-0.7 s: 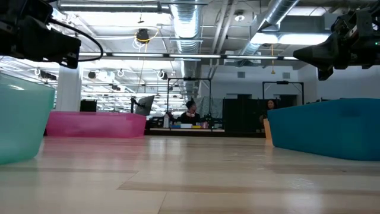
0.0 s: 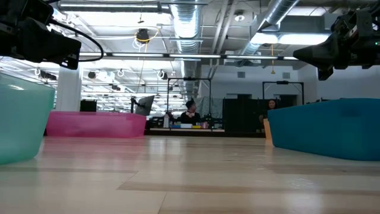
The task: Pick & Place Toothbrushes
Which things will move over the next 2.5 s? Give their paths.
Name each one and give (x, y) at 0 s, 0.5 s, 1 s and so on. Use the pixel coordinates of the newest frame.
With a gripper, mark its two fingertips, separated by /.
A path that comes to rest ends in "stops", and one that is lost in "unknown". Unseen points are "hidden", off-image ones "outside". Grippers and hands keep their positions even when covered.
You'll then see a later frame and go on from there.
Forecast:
robot's left gripper: (79, 45)/(79, 45) (89, 51)/(89, 51) (100, 57)/(100, 57) stops

